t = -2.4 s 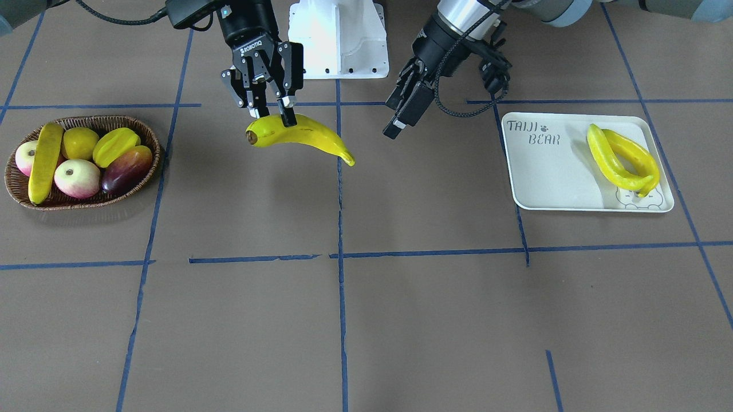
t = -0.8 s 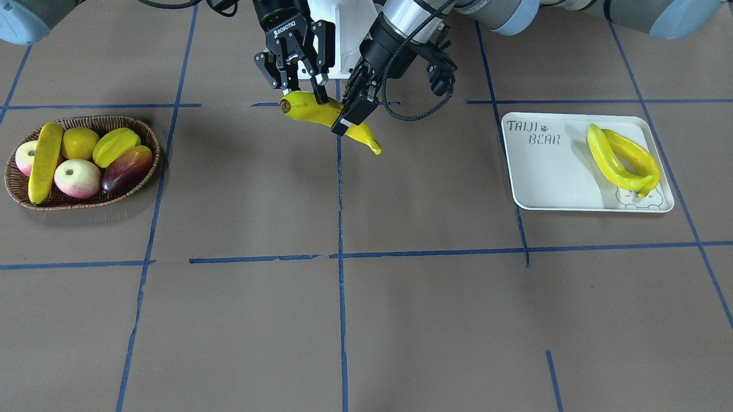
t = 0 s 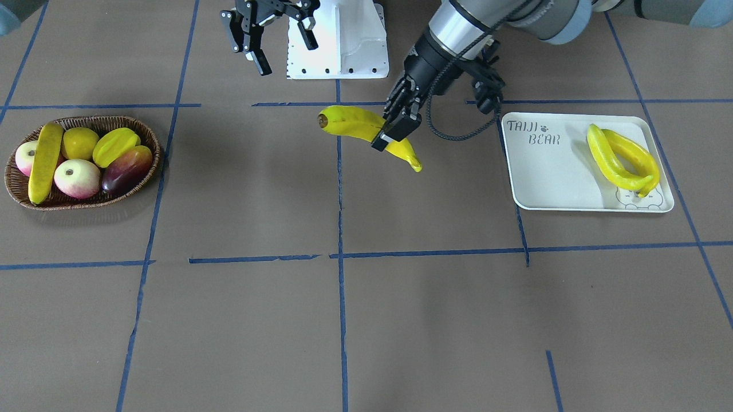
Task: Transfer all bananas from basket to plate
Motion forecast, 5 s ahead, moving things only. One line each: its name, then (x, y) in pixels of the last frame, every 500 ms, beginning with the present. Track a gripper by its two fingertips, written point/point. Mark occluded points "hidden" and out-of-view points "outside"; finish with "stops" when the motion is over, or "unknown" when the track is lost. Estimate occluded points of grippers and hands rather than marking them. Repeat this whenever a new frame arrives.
yellow banana: (370, 130) (443, 137) (515, 144) (574, 151) (572, 158) (571, 165) stops
robot's left gripper: (378, 134)/(377, 148) (467, 148)/(462, 160) (551, 162)/(542, 169) (595, 160)/(582, 167) (598, 157)/(578, 165) (606, 139)/(568, 152) (600, 130)/(560, 143) stops
robot's right gripper: (312, 51)/(269, 75) (258, 55)/(211, 66) (193, 84)/(142, 81) (162, 110)/(111, 104) (132, 130)/(80, 124) (78, 155)/(23, 152) (57, 181)/(5, 183) (51, 182)/(3, 183) (54, 185)/(8, 185) (59, 188)/(14, 188) (56, 191)/(21, 190)

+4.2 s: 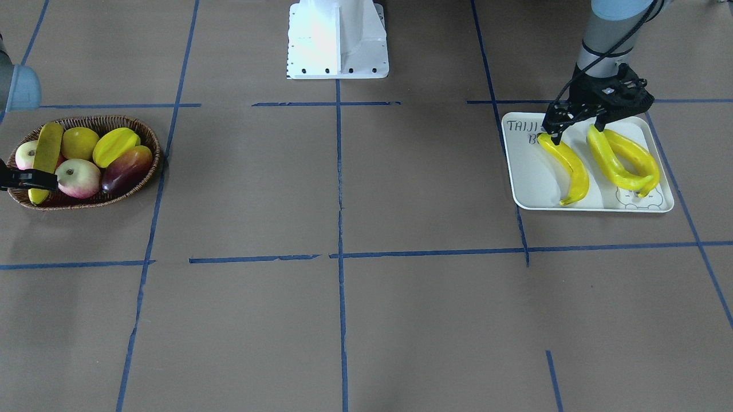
curved darker yellow banana: (45, 162) (46, 162) (46, 162) (46, 153) (44, 133) (82, 130) (158, 144) (230, 144) (299, 134) (337, 126) (351, 122)
robot's left gripper: (596, 130)/(556, 142) (596, 131)/(556, 143) (596, 131)/(556, 143) (596, 131)/(556, 143) (594, 131)/(554, 143) (566, 128)/(528, 138) (504, 116)/(471, 130) (450, 107)/(433, 130) (422, 116)/(422, 145) (408, 118)/(421, 152) (391, 119)/(405, 154)
robot's right gripper: (56, 186)/(10, 186) (60, 189)/(14, 189) (52, 191)/(30, 191) (51, 192)/(30, 193) (40, 167)/(17, 167) (71, 155)/(45, 155) (134, 168)/(108, 171) (219, 165)/(192, 170) (290, 134)/(263, 141) (326, 112)/(299, 119) (338, 105)/(311, 113)

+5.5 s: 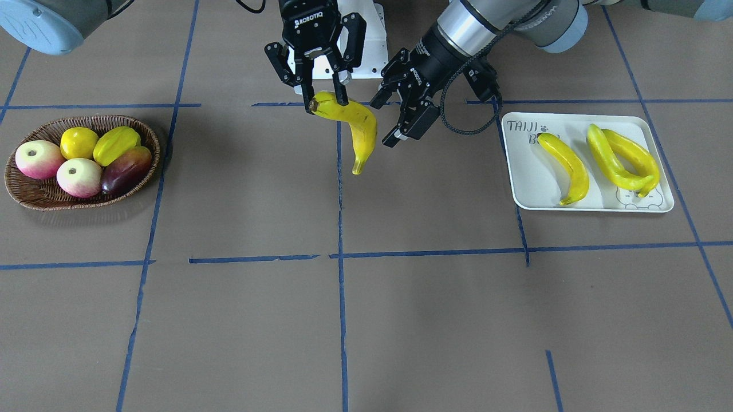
curved darker yellow banana: (352, 122) (356, 118) (360, 115) (361, 116) (370, 120) (379, 124) (421, 126) (481, 128) (540, 130) (575, 139) (598, 147)
robot's left gripper: (373, 109)/(386, 144) (361, 110)/(374, 145) (358, 113)/(371, 147) (356, 123)/(362, 141) (357, 124)/(363, 141) (367, 131)/(372, 148) (424, 151)/(423, 166) (477, 159)/(469, 168) (550, 152)/(537, 159) (614, 158)/(598, 165) (615, 165)/(598, 172)
robot's right gripper: (341, 105)/(314, 113) (346, 99)/(320, 107) (350, 95)/(323, 103) (350, 93)/(324, 102) (361, 70)/(316, 87) (344, 26)/(288, 54) (308, 33)/(252, 56) (248, 82)/(189, 94) (187, 120)/(129, 127) (146, 141)/(89, 147) (139, 143)/(82, 149)

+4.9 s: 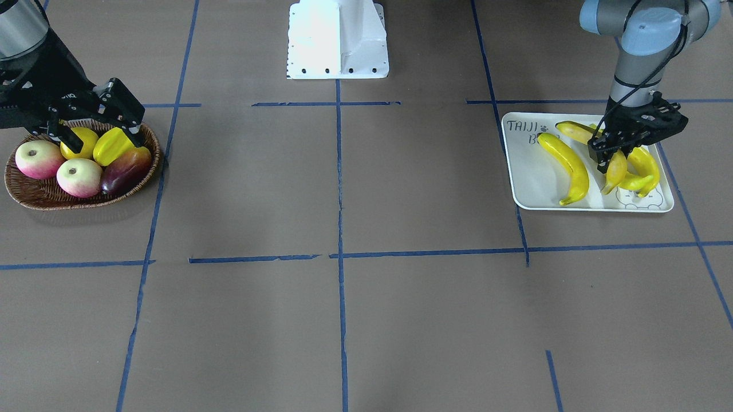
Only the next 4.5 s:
curved darker yellow banana: (600, 147) (591, 151) (584, 154) stops
robot's left gripper: (618, 164)/(601, 171) (618, 156)/(584, 169) (652, 147)/(614, 156) outside/(701, 130) outside outside outside outside outside outside
robot's right gripper: (140, 143)/(83, 149) (127, 144)/(71, 149) (57, 140)/(0, 149) outside outside outside outside outside stops

